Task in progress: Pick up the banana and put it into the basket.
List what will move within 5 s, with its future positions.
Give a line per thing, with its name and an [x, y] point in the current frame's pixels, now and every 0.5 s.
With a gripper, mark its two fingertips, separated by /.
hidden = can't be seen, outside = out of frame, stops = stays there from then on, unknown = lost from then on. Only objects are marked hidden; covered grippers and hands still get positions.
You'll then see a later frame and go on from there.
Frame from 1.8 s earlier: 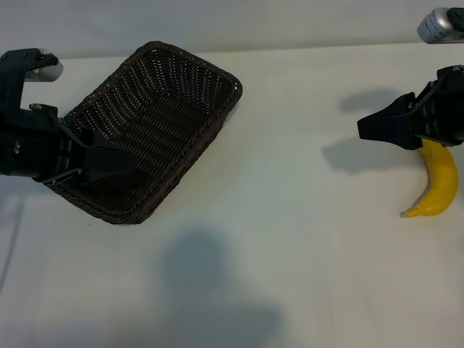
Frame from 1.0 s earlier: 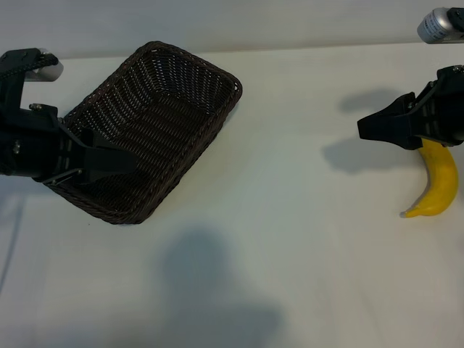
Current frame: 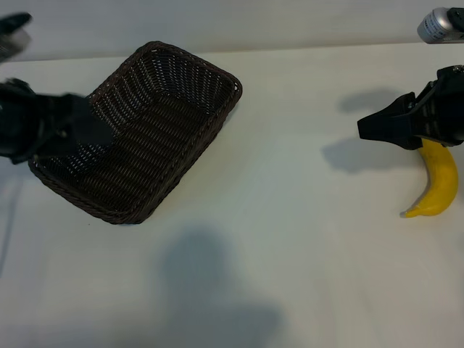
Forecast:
dark brown wicker basket: [141, 134] [141, 134] [141, 134] [141, 134] [141, 134] [141, 134] [141, 135] [146, 130] [162, 111] [181, 110] [203, 131]
robot's left gripper: [76, 145]/[107, 135] [28, 165]/[60, 139] [43, 198]/[73, 169] [50, 216]/[75, 185] [55, 207]/[79, 177] [67, 218]/[90, 190] [77, 205]/[84, 197] [78, 202]/[84, 194] [78, 158]/[86, 152] [86, 125]/[94, 122] [108, 139]/[116, 138]

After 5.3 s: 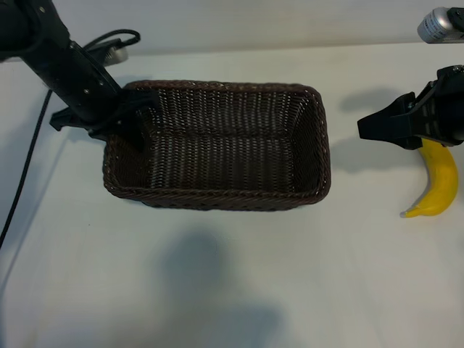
dark brown wicker basket: [217, 145] [227, 150] [236, 154] stops
robot's left gripper: [134, 146]/[142, 144] [155, 155]/[163, 154] [154, 154]/[164, 152] [145, 160]/[173, 155] [136, 159]/[166, 155] [112, 118]/[144, 116] [54, 72]/[91, 74] outside/[36, 65] outside outside outside

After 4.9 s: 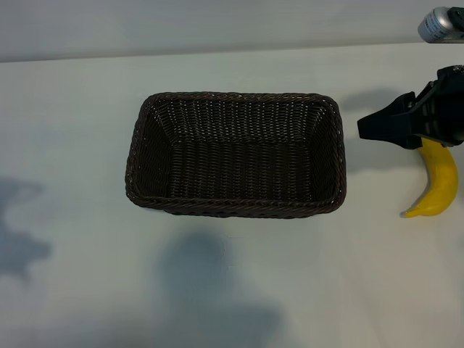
yellow banana: [437, 166] [437, 166] [437, 166] [437, 166] [437, 166] [437, 166] [437, 166] [437, 166] [437, 166] [437, 161] [407, 135]
robot's right gripper: [364, 130]/[390, 123] [364, 129]/[390, 123] [365, 129]/[390, 122] [369, 115]/[396, 111] [381, 79]/[411, 77] [418, 91]/[455, 94] [435, 131]/outside [425, 150]/[458, 146] [425, 164]/[457, 159] [429, 164]/[453, 160] [451, 119]/outside

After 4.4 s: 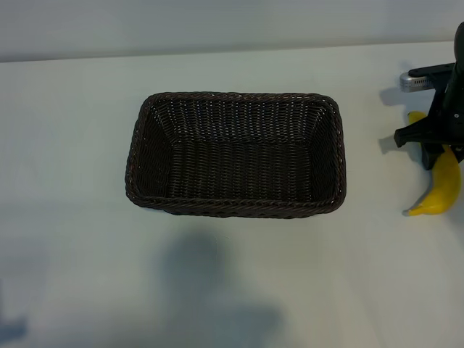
yellow banana: [441, 165] [411, 138] [380, 112] [324, 107] [262, 117] [238, 133] [240, 143] [240, 148] [240, 152] stops
robot's right gripper: [428, 166]/[451, 162] [450, 126]/outside [395, 94]/[420, 87] [309, 107]/[326, 89] [243, 115]/[246, 89] [235, 138]/[236, 114] [235, 146]/[235, 122] [234, 153]/[235, 121] [246, 127]/[250, 92] [303, 96]/[322, 73] [374, 72]/[405, 68]

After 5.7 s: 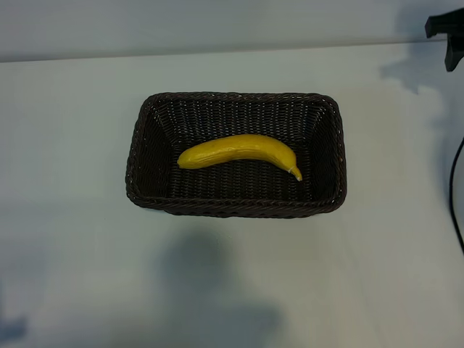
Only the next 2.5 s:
robot's right gripper: [451, 65]/outside outside outside outside outside outside

